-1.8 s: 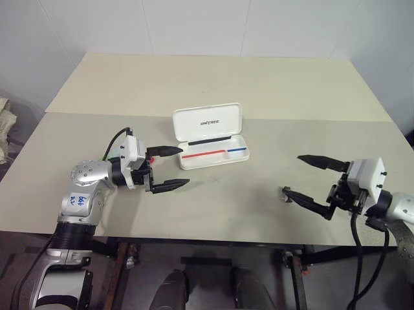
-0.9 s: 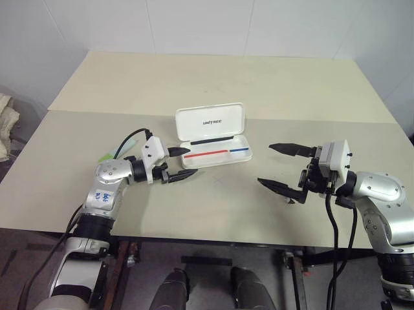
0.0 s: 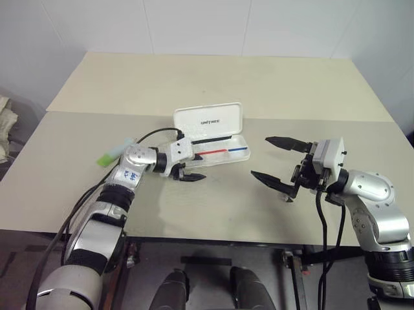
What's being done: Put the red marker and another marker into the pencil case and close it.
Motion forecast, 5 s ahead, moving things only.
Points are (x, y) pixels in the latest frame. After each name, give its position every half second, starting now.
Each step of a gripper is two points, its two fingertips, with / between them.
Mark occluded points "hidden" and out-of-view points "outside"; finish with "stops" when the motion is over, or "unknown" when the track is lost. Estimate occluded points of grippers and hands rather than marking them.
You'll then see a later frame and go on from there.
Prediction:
white pencil case: (211, 136) (211, 136) (219, 150) (218, 158) (217, 166) (216, 172) stops
red-capped marker: hidden hidden hidden hidden hidden (131, 174) (131, 174) (131, 174) (131, 174) (136, 176) (153, 177)
left gripper: (203, 158)/(206, 177) (202, 161)/(204, 167) (205, 177)/(207, 182) (208, 185)/(208, 200) (210, 194)/(208, 217) (210, 197)/(208, 229) (175, 165)/(184, 197) (113, 162)/(134, 181) (126, 165)/(144, 182) (138, 171)/(148, 181) (154, 173)/(160, 181)
right gripper: (265, 139)/(250, 171) (265, 138)/(251, 170) (268, 145)/(256, 178) (266, 146)/(253, 178) (264, 147)/(251, 179) (260, 147)/(248, 179) (252, 146)/(241, 178) (248, 147)/(239, 179) (250, 149)/(240, 181) (252, 152)/(243, 185) (254, 157)/(246, 190)

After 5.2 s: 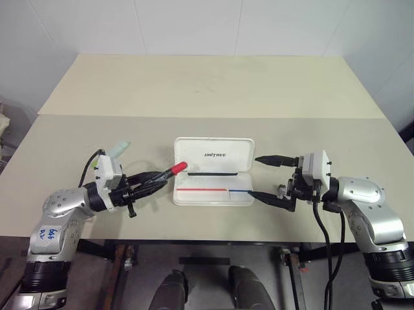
red-capped marker: (162, 176) (204, 174) (218, 180) (215, 179) stops
green and pale blue highlighter: (115, 153) (115, 153) (115, 153) (115, 153) (115, 153) (115, 153) (115, 154) (115, 155) (115, 155) (127, 153) (168, 162)
left gripper: (163, 172)/(168, 181) (205, 170)/(207, 179) (219, 176)/(220, 185) (222, 170)/(223, 199) (167, 162)/(178, 185) (112, 155)/(133, 171) (102, 151)/(123, 163) (105, 154)/(121, 162) (108, 156)/(119, 161) (120, 153)/(130, 159) (162, 160)/(168, 172)
right gripper: (255, 159)/(247, 192) (264, 156)/(252, 188) (281, 163)/(263, 193) (276, 157)/(259, 188) (263, 155)/(249, 186) (250, 154)/(239, 185) (247, 154)/(238, 186) (249, 154)/(240, 188) (250, 155)/(242, 190) (257, 156)/(248, 191) (279, 161)/(270, 192)

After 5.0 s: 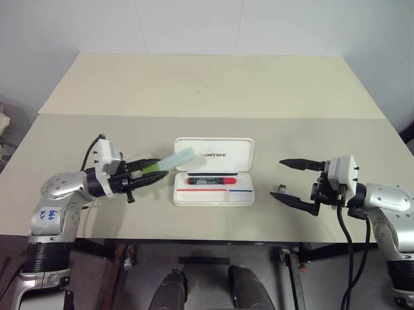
green and pale blue highlighter: (168, 162) (202, 184) (201, 188) (206, 192) (207, 183) (206, 188) (205, 192) stops
small grey eraser: (285, 193) (285, 193) (285, 193) (285, 193) (285, 193) (285, 193) (285, 193) (285, 193) (283, 193) (269, 191) (245, 193)
left gripper: (162, 160)/(168, 172) (197, 176)/(199, 191) (197, 180)/(197, 194) (201, 185)/(201, 198) (201, 174)/(202, 203) (200, 168)/(200, 199) (198, 163)/(198, 195) (188, 154)/(189, 187) (180, 155)/(182, 188) (174, 159)/(178, 191) (172, 169)/(174, 200)
right gripper: (279, 161)/(270, 192) (285, 167)/(272, 196) (284, 166)/(268, 196) (284, 165)/(267, 194) (283, 160)/(266, 189) (289, 164)/(268, 185) (295, 169)/(270, 182) (294, 175)/(271, 182) (287, 183)/(274, 184) (268, 185)/(261, 187) (241, 188)/(239, 197)

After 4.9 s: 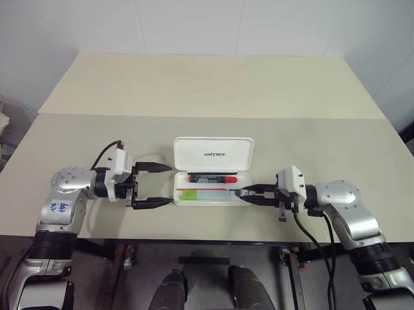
white pencil case: (213, 171) (213, 171) (213, 171) (213, 171) (213, 171) (213, 171) (217, 173) (219, 184) (217, 187) stops
left gripper: (172, 169)/(174, 200) (171, 171)/(173, 202) (172, 171)/(174, 203) (169, 174)/(170, 190) (165, 172)/(166, 176) (172, 152)/(173, 155) (187, 142)/(189, 145) (201, 163)/(202, 166) (208, 173)/(208, 175) (213, 178)/(213, 180) (171, 163)/(178, 181)
right gripper: (241, 189)/(239, 197) (240, 187)/(239, 196) (234, 177)/(235, 207) (262, 165)/(256, 196) (279, 157)/(268, 187) (277, 155)/(266, 185) (276, 158)/(265, 188) (277, 161)/(264, 189) (277, 163)/(262, 191) (277, 167)/(261, 193) (271, 160)/(257, 187)

